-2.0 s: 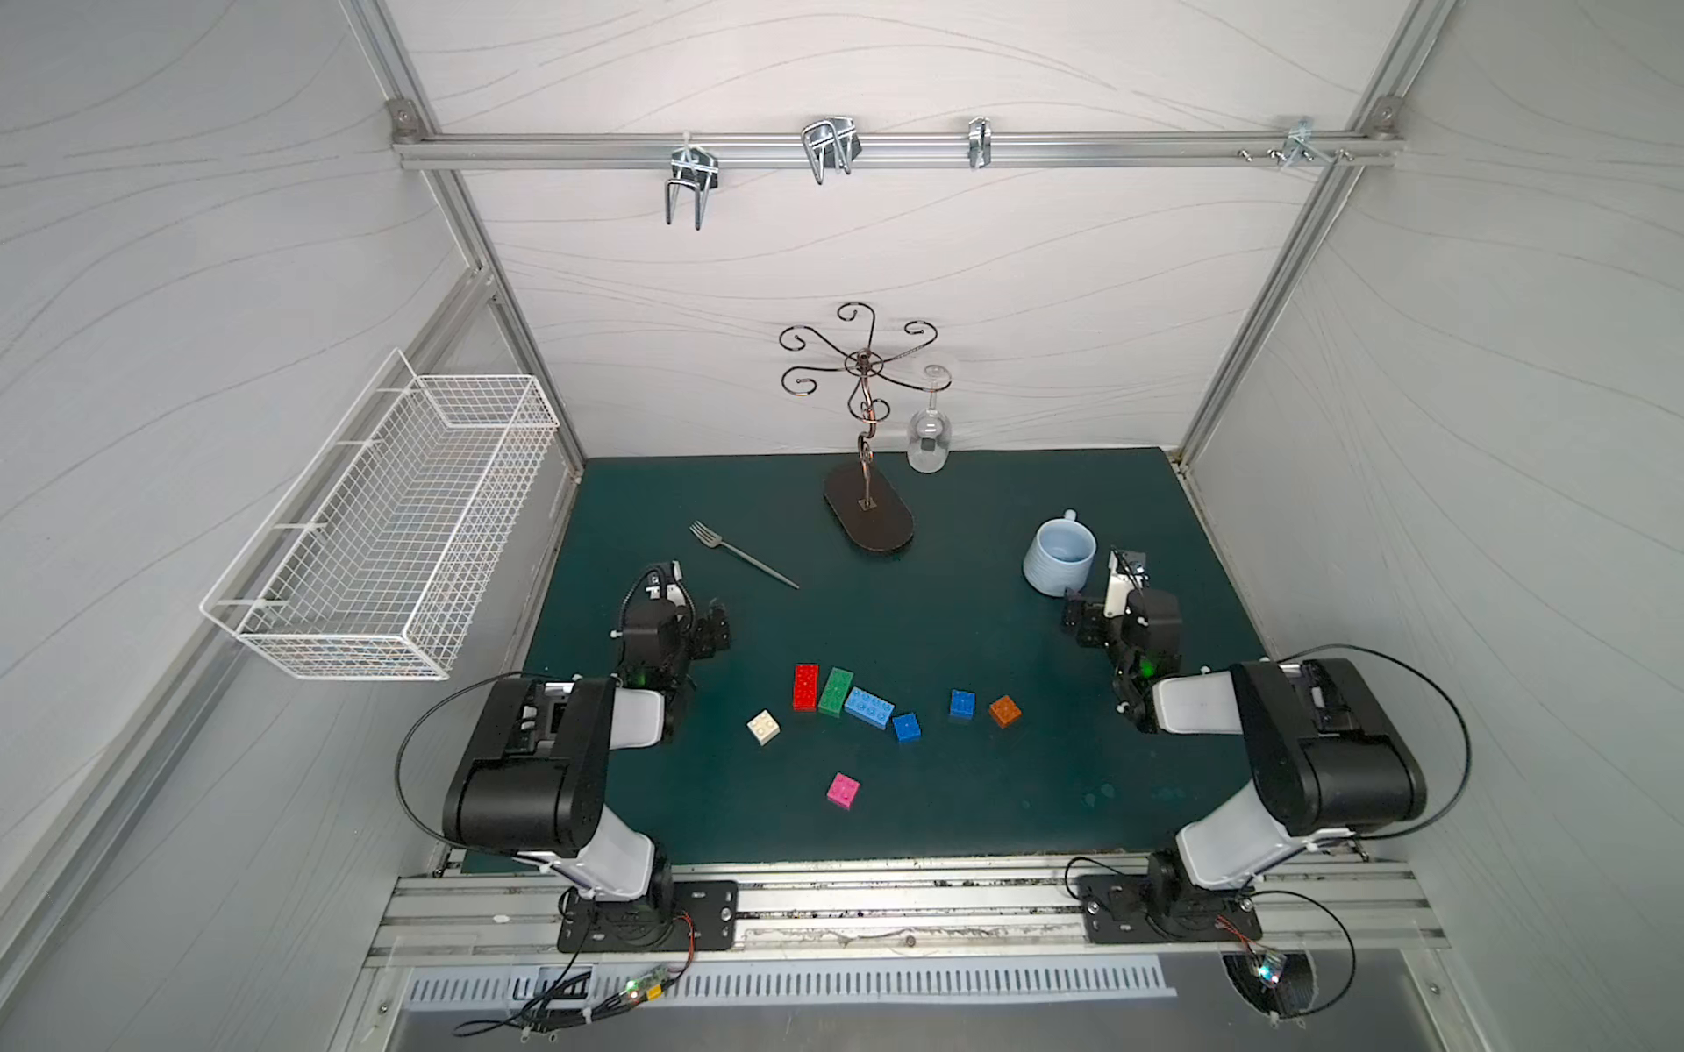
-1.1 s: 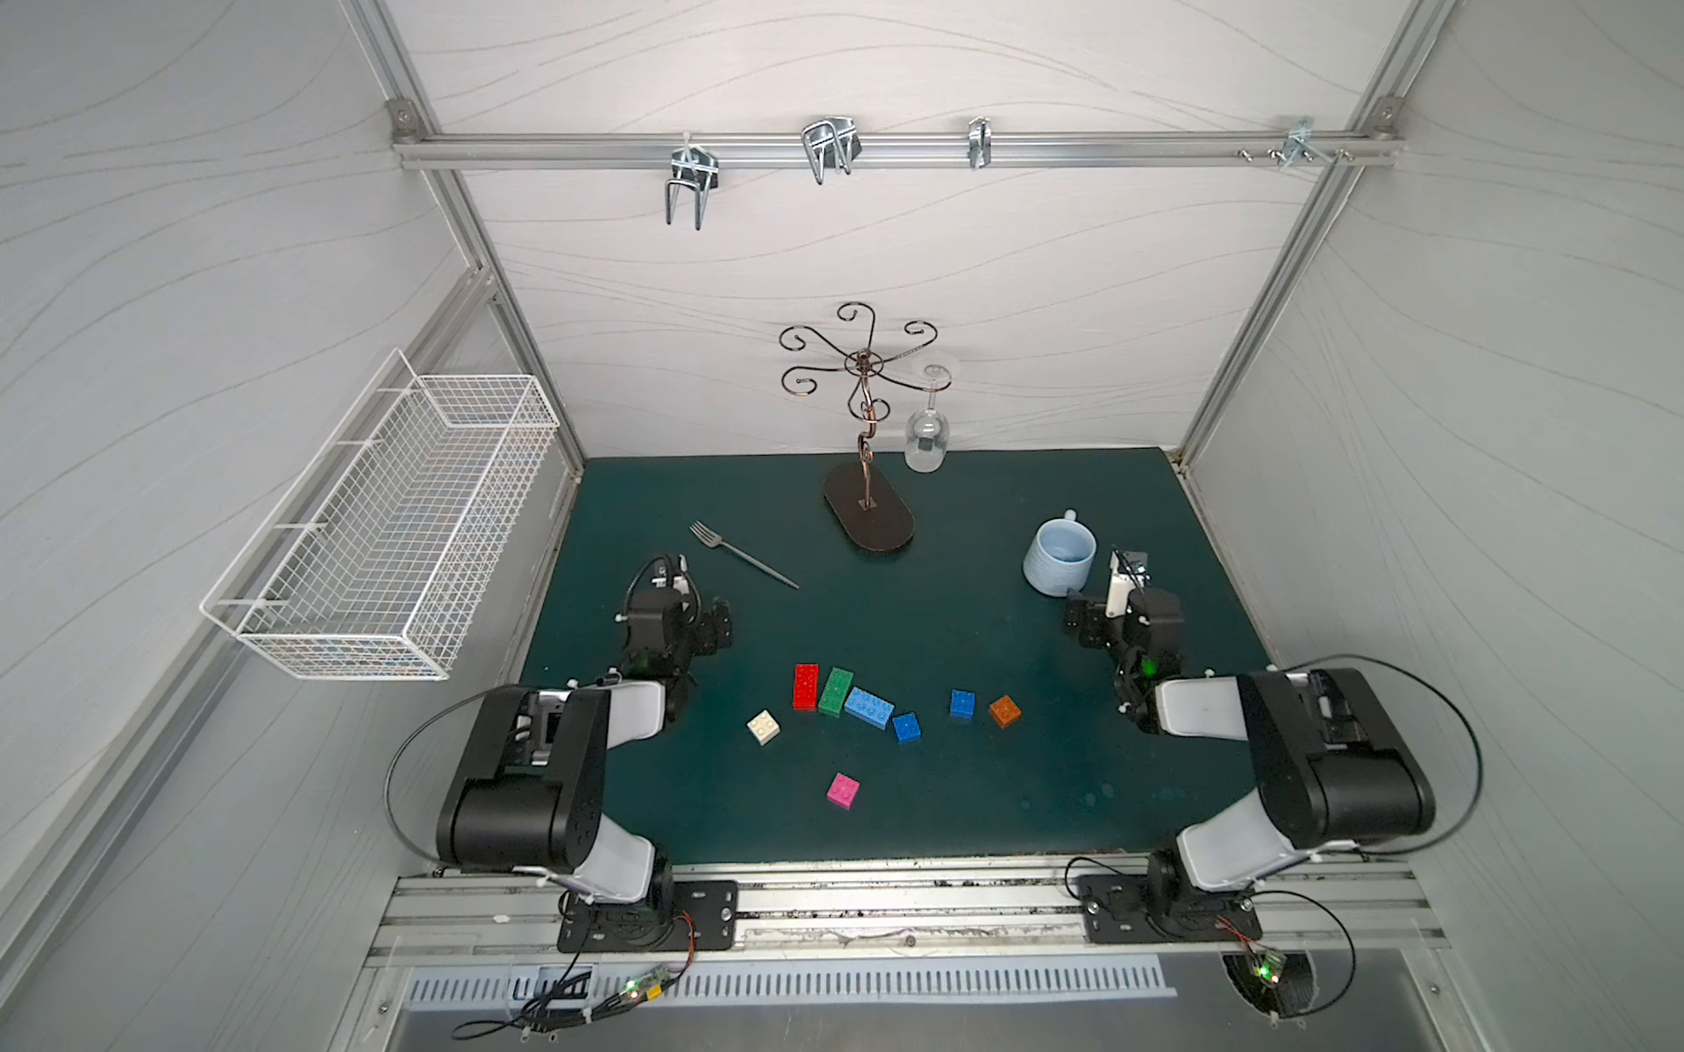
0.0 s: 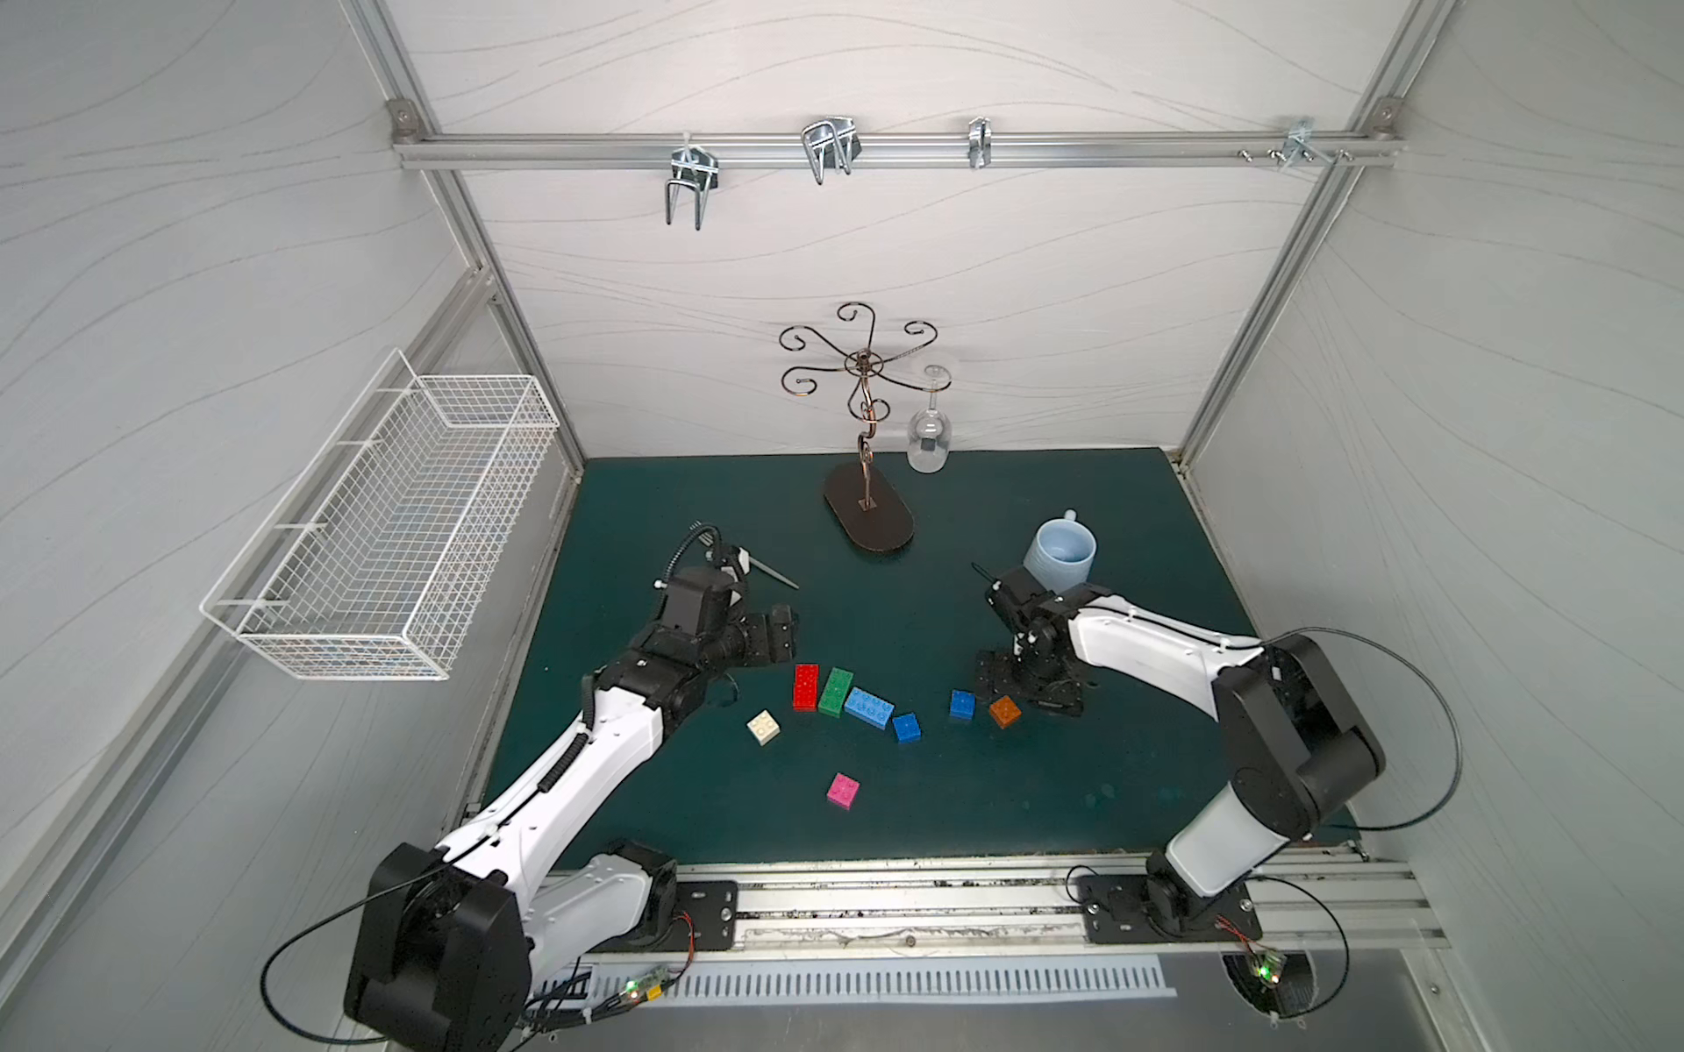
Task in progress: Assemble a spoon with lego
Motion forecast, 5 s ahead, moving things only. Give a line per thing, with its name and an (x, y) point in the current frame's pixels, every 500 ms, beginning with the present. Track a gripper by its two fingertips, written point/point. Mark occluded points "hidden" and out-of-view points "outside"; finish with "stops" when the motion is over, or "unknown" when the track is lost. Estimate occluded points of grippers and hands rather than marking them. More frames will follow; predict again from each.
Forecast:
small orange brick: (1002, 710) (1010, 715) (1008, 715) (997, 715) (1005, 713) (995, 660) (995, 665) (995, 665) hidden hidden (995, 665)
small blue brick: (960, 705) (960, 705) (960, 705) (960, 705) (960, 705) (960, 705) (960, 705) (960, 705) (961, 705) (966, 698) (1002, 645)
left gripper: (792, 613)/(789, 657) (797, 615)/(795, 660) (800, 618)/(797, 663) (803, 621)/(800, 665) (821, 631)/(816, 679) (852, 642)/(845, 689) (855, 640)/(849, 687) (852, 649)/(844, 696) (845, 668)/(832, 715) (848, 669)/(835, 716) (863, 681)/(850, 729)
right gripper: (984, 689)/(1045, 710) (995, 697)/(1045, 715) (992, 702)/(1026, 713) (984, 700)/(1016, 707) (989, 700)/(1024, 705) (979, 647)/(1013, 650) (979, 651)/(1011, 654) (963, 662)/(1008, 664) (942, 692)/(986, 694) (947, 693)/(982, 693) (987, 642)/(1018, 639)

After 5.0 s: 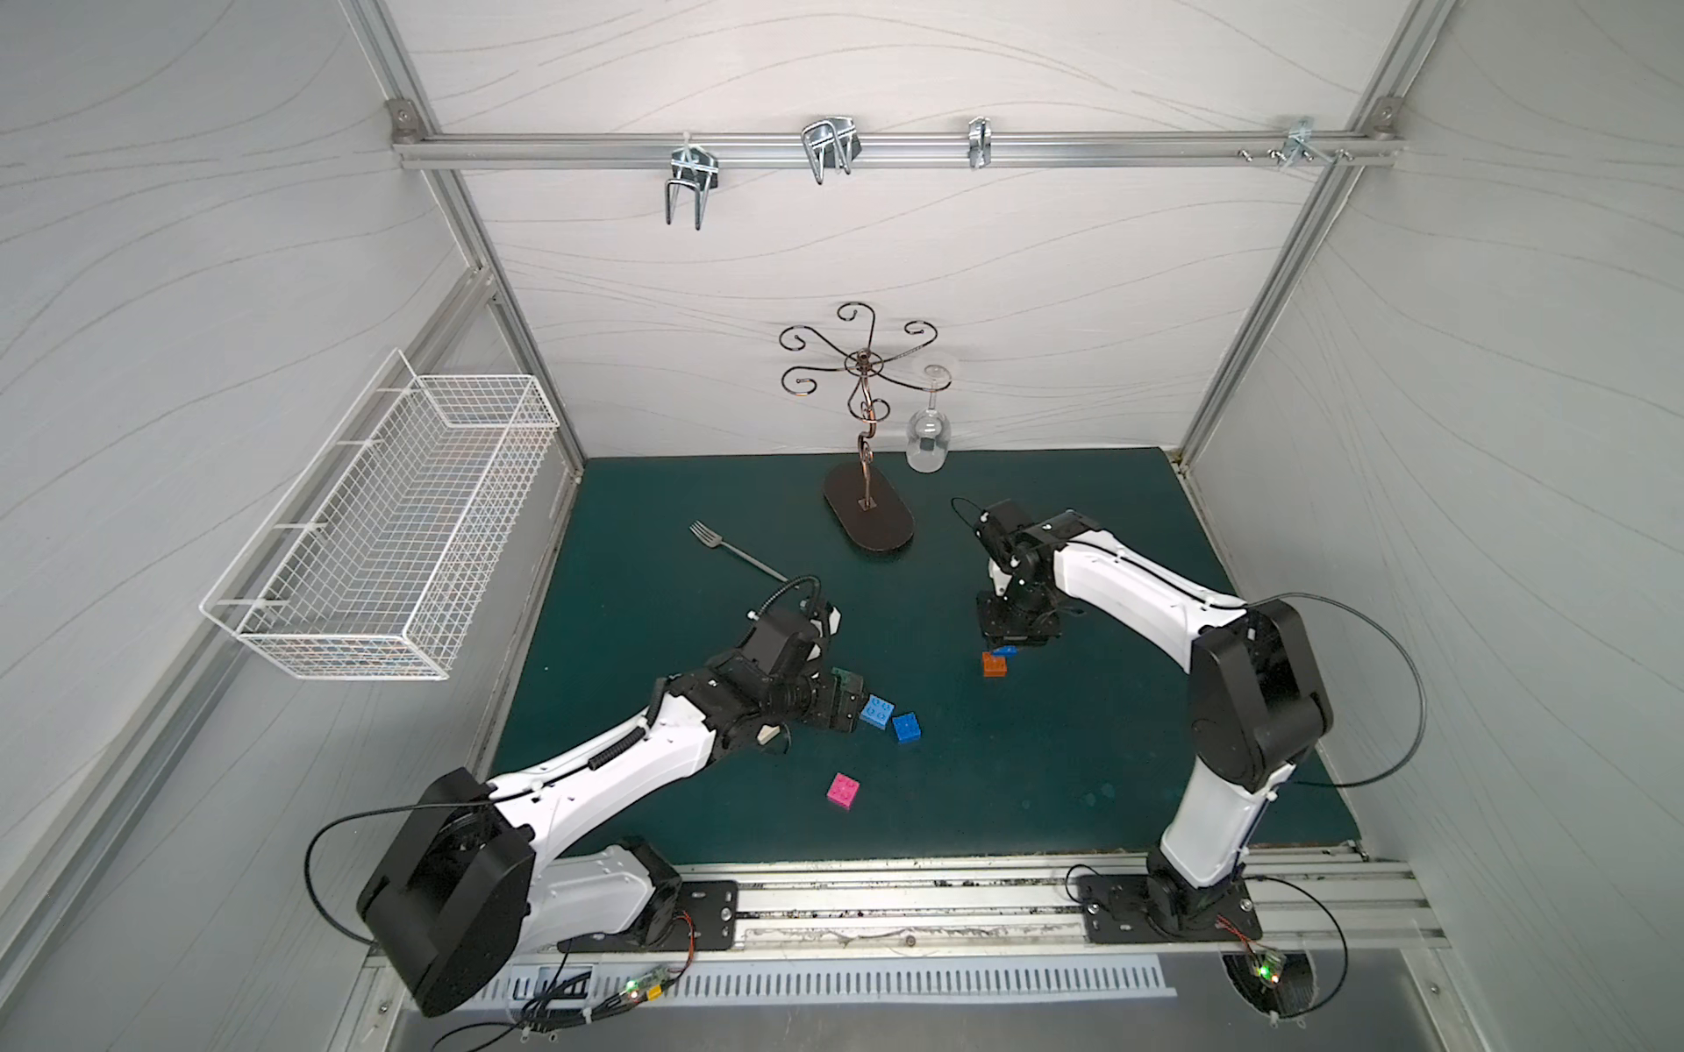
small blue brick: (905, 726) (905, 726) (905, 726) (905, 726) (905, 726) (905, 726) (906, 727) (907, 730) (916, 722) (961, 674) (998, 648)
left gripper: (863, 681)/(850, 729) (865, 686)/(850, 733) (866, 684)/(852, 731) (866, 684)/(852, 731) (865, 683)/(851, 731) (853, 683)/(841, 733) (829, 709)/(821, 756) (819, 714)/(811, 761) (817, 716)/(809, 763) (831, 719)/(820, 768) (848, 723)/(835, 770)
right gripper: (987, 642)/(1018, 639) (984, 644)/(1016, 641) (983, 655)/(1015, 652) (981, 655)/(1013, 652) (980, 654)/(1014, 652) (963, 654)/(1007, 654) (907, 698)/(948, 693) (896, 718)/(934, 711) (901, 719)/(933, 712) (945, 668)/(979, 666) (982, 638)/(1016, 637)

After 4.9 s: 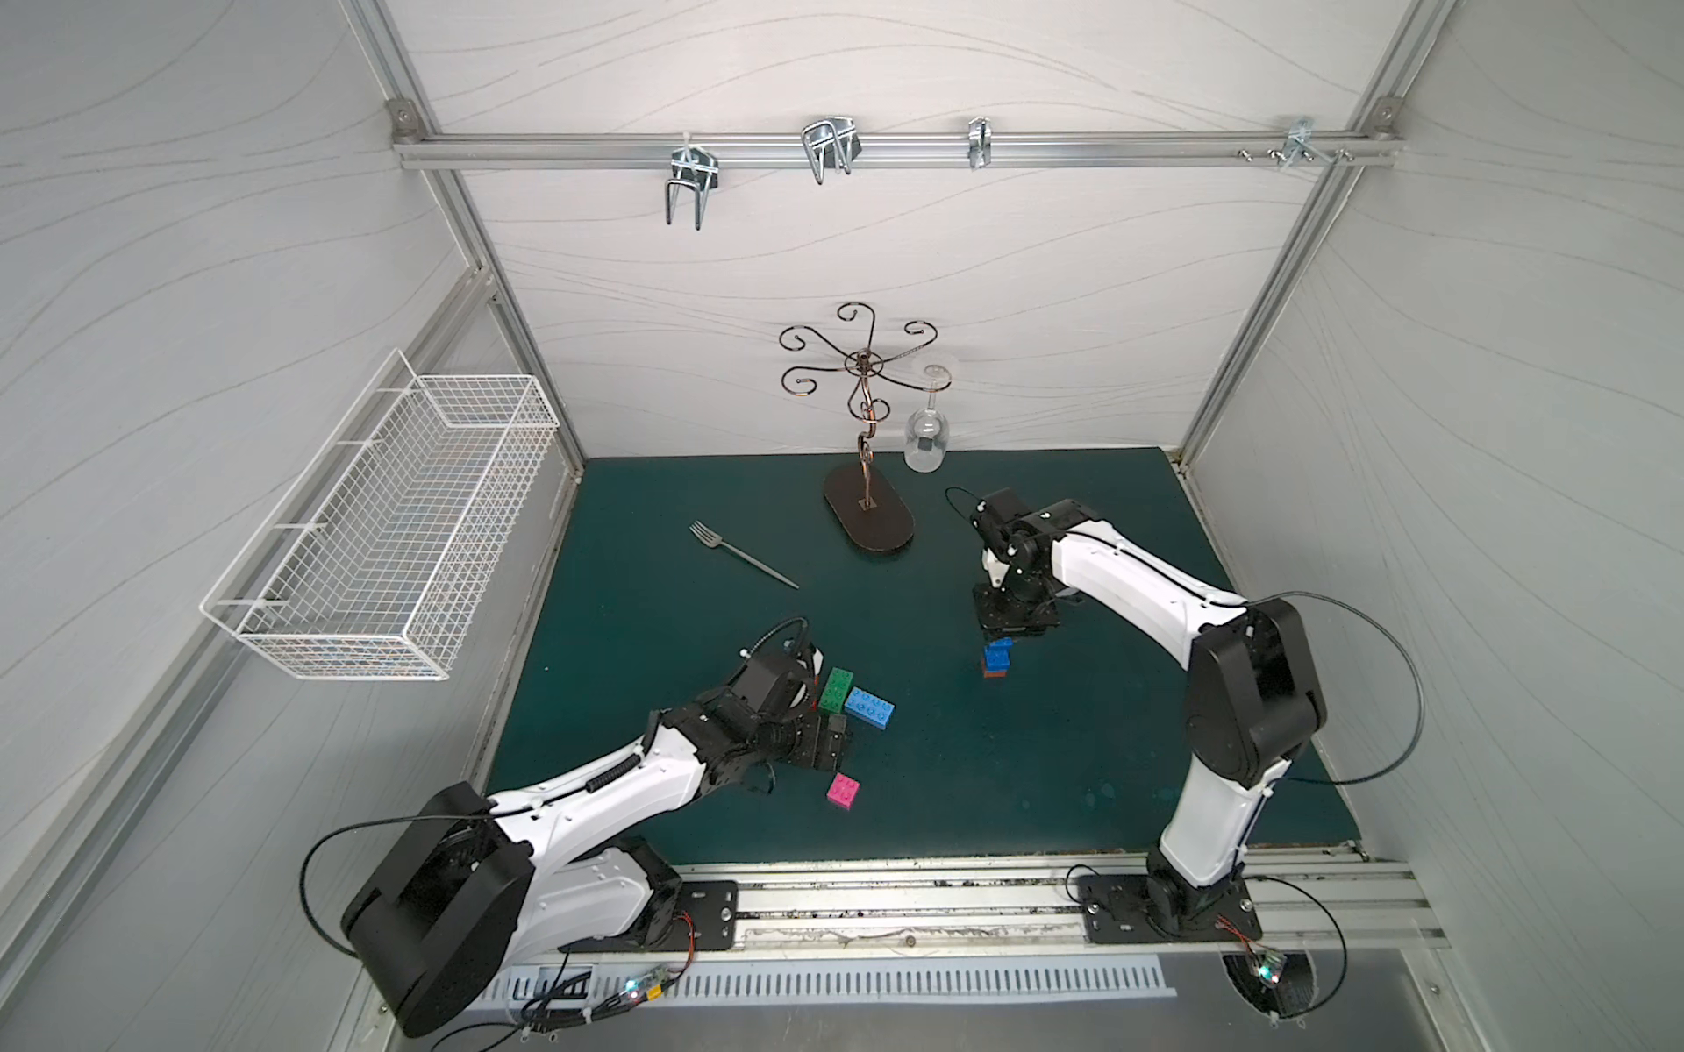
left gripper: (847, 723)/(834, 771) (849, 719)/(838, 766) (852, 718)/(839, 765) (852, 718)/(839, 765) (853, 717)/(840, 765) (863, 706)/(848, 755) (878, 701)/(862, 748) (906, 694)/(898, 735) (901, 657)/(900, 693) (827, 631)/(832, 667) (797, 634)/(805, 671)
right gripper: (981, 636)/(1016, 636) (984, 645)/(1016, 643) (984, 647)/(1016, 647) (984, 650)/(1016, 647) (984, 649)/(1016, 647) (977, 646)/(1019, 644) (971, 630)/(1019, 627) (970, 618)/(1017, 614) (974, 621)/(1022, 617) (911, 639)/(959, 635) (871, 657)/(921, 652)

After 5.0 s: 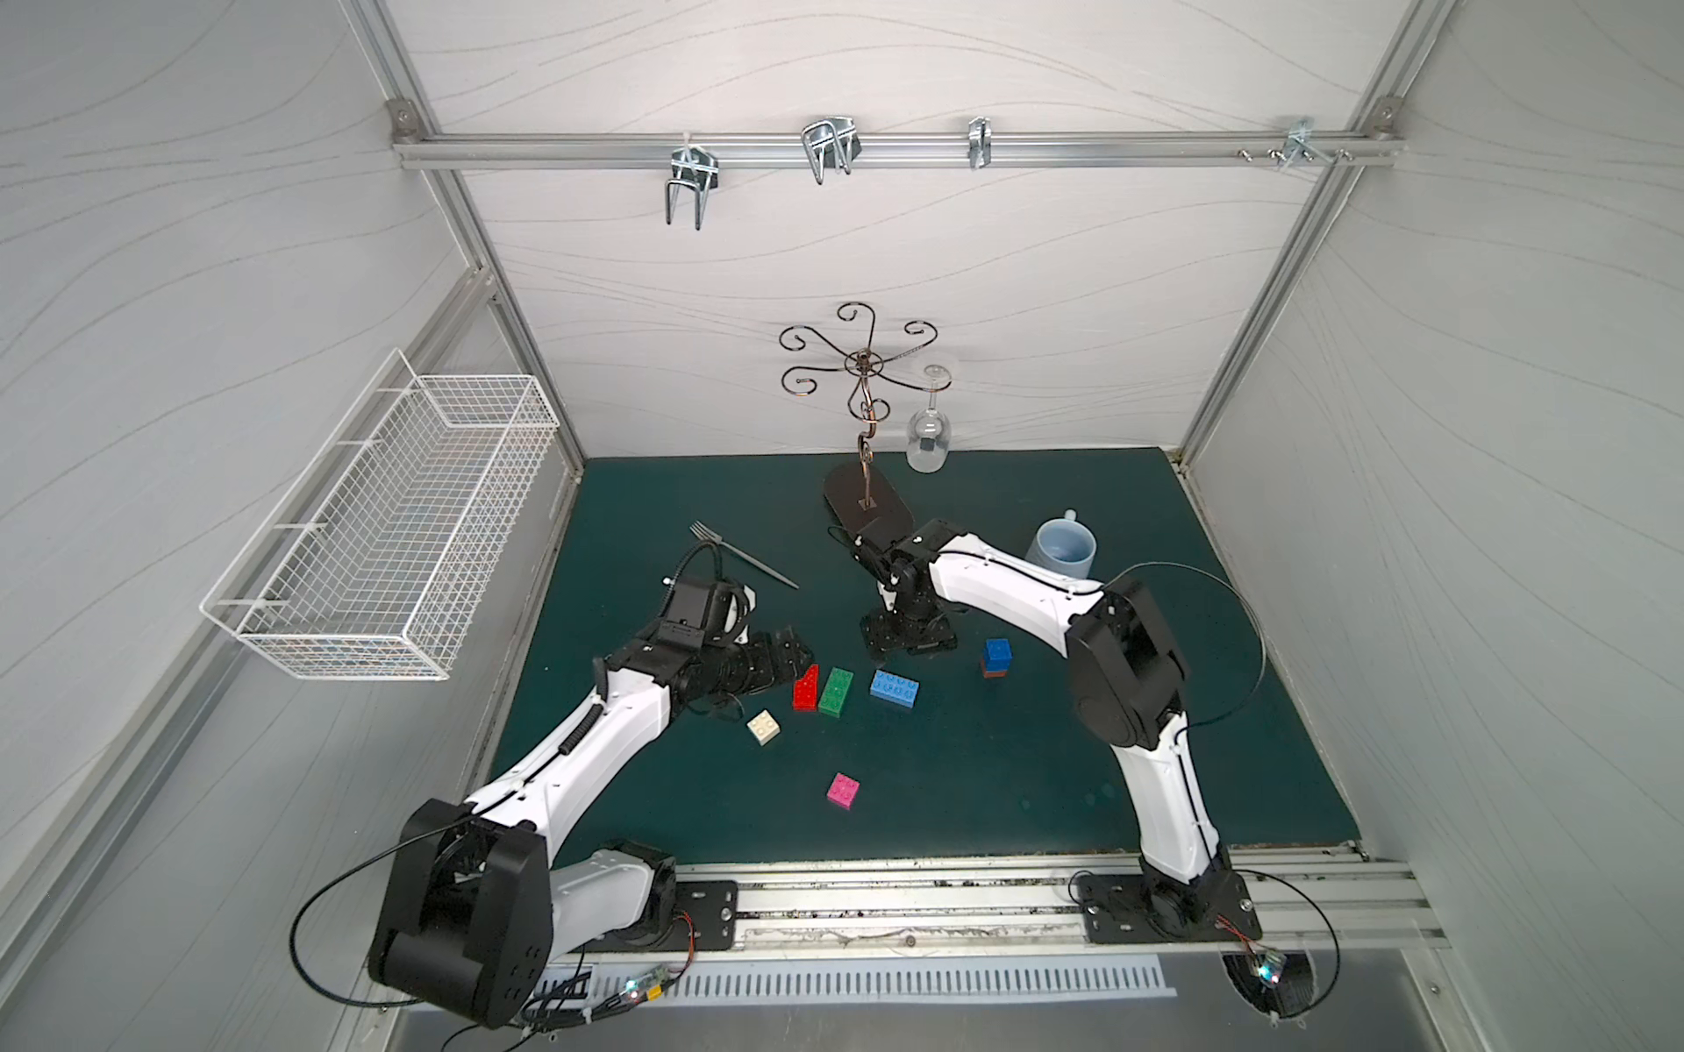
long light blue brick: (895, 689) (895, 689) (908, 691) (917, 692) (920, 681) (965, 651) (995, 640) stops
left gripper: (797, 634)/(805, 671) (797, 634)/(805, 671) (797, 635)/(805, 671) (797, 636)/(805, 671) (815, 648)/(818, 686) (845, 669)/(837, 716) (860, 680)/(847, 729) stops
right gripper: (871, 657)/(921, 652) (860, 673)/(913, 671) (878, 683)/(923, 676) (889, 689)/(929, 679) (892, 680)/(930, 669) (942, 648)/(980, 642) (974, 634)/(1014, 631) stops

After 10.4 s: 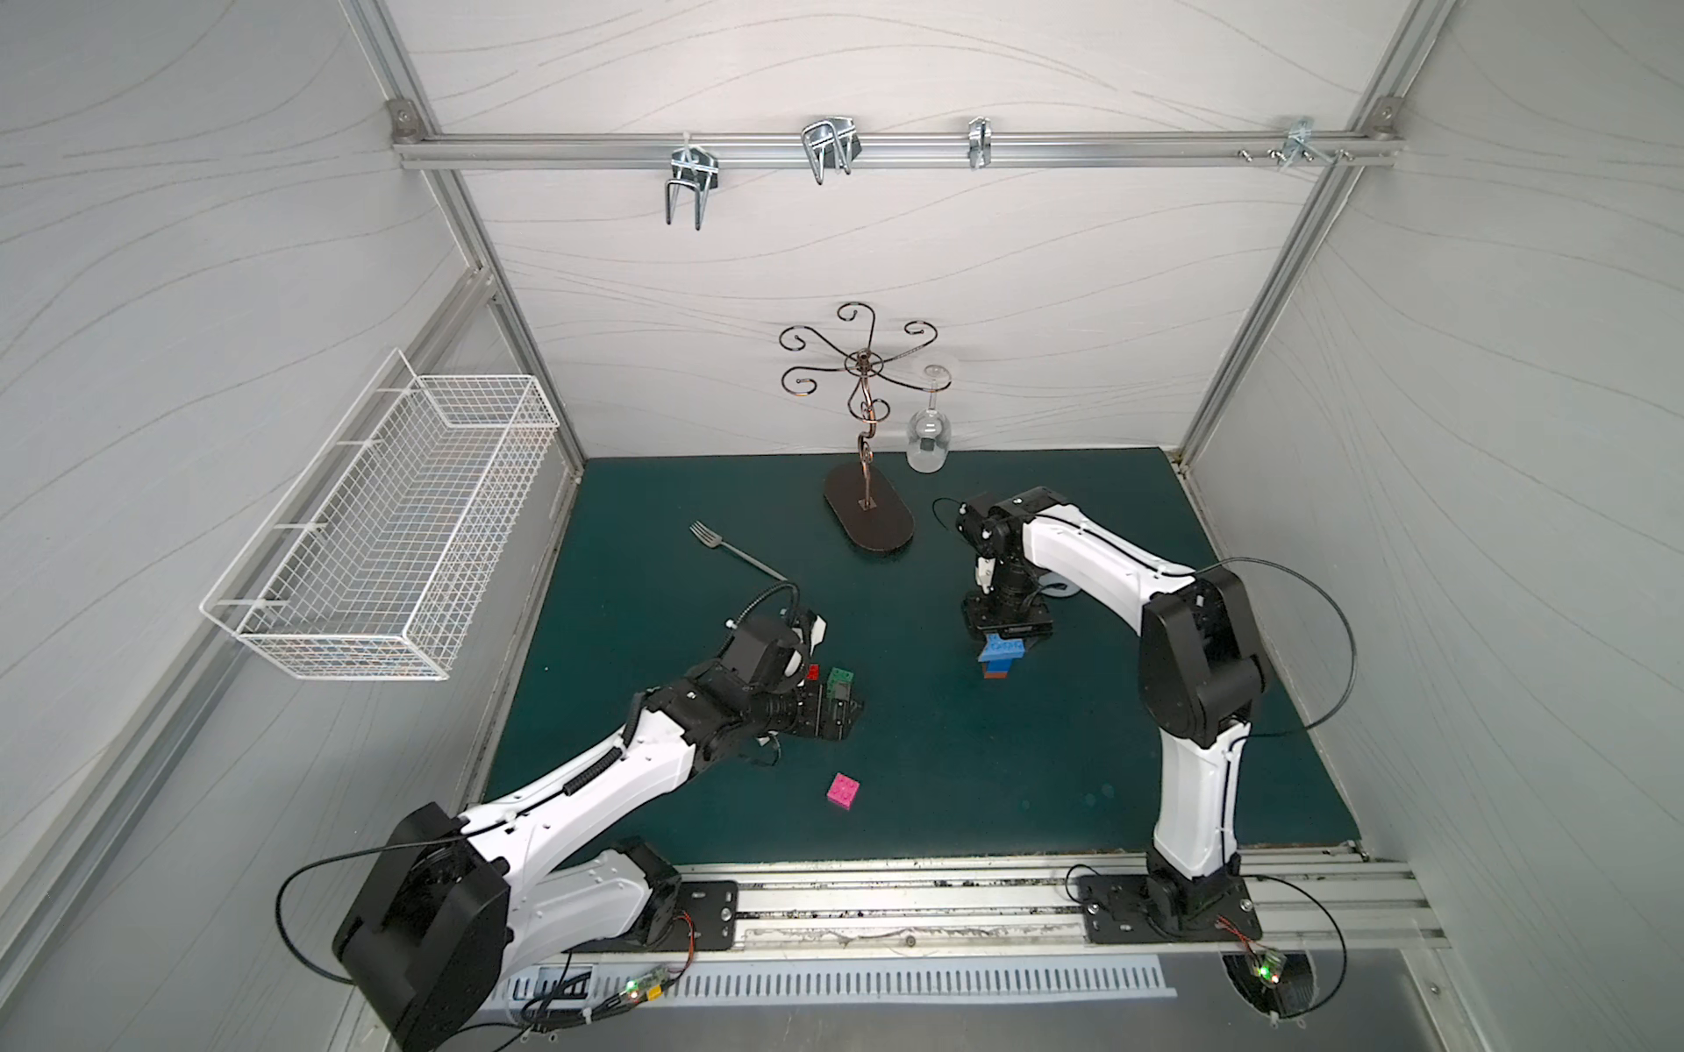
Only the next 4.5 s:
left gripper: (855, 686)/(845, 736) (855, 686)/(845, 736) (855, 686)/(845, 736) (853, 703)/(840, 749) (852, 734)/(831, 768) (852, 767)/(820, 787) (852, 801)/(810, 806) (882, 749)/(841, 753) (918, 676)/(882, 683) (955, 619)/(922, 627)
right gripper: (976, 639)/(1018, 636) (974, 639)/(1018, 638) (976, 641)/(1018, 641) (968, 652)/(1018, 652) (973, 646)/(1023, 646) (981, 634)/(1029, 636) (990, 623)/(1035, 625) (1004, 622)/(1036, 634) (1019, 624)/(1035, 647) (1029, 629)/(1031, 657)

